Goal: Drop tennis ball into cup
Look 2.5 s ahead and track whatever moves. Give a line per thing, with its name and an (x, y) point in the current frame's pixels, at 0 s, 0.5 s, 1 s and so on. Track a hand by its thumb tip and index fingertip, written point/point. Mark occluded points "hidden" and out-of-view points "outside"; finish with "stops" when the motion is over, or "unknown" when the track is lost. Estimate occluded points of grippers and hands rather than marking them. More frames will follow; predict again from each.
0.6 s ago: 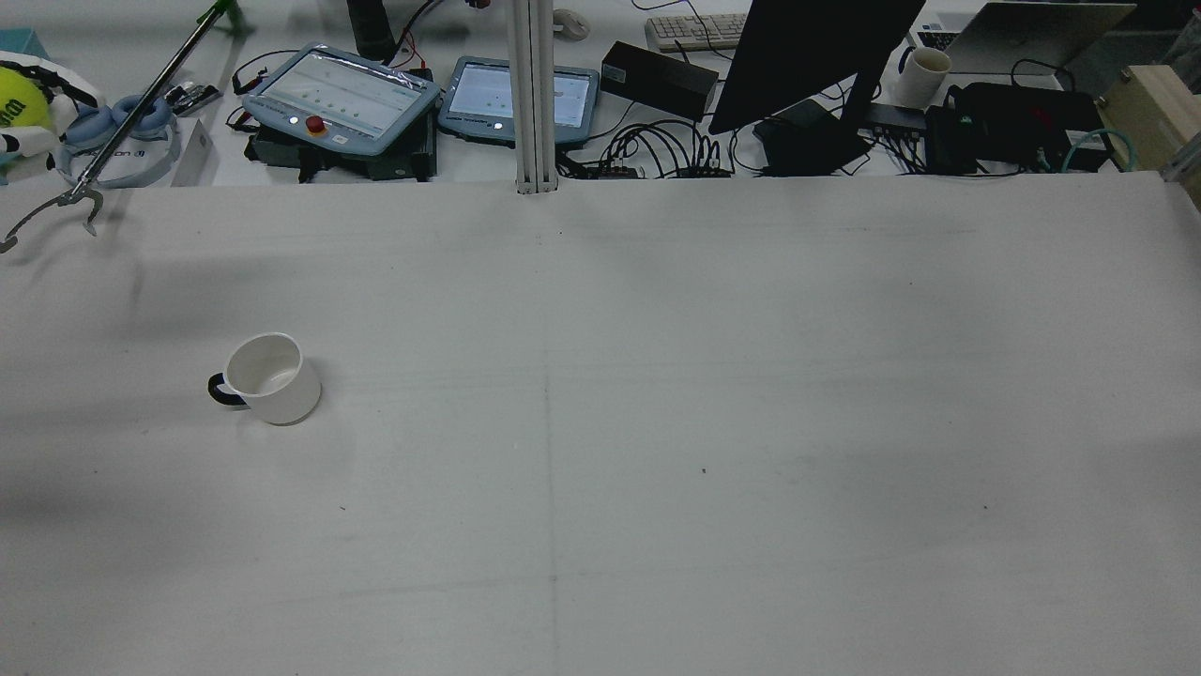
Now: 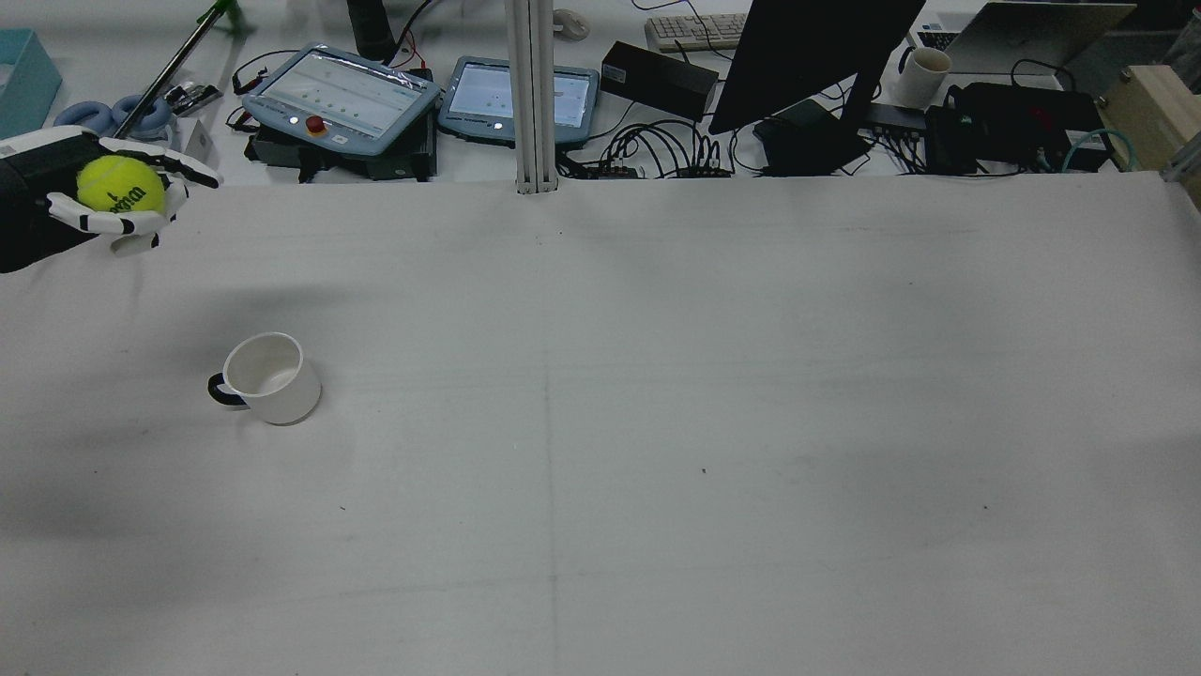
yellow tennis ball: (120, 193) (181, 258) (220, 308) (254, 355) (271, 375) (274, 377)
black and white robot hand: (159, 223)/(218, 182) (211, 275)/(276, 226) (217, 295)/(281, 220) (210, 307)/(273, 202) (187, 254)/(249, 168) outside

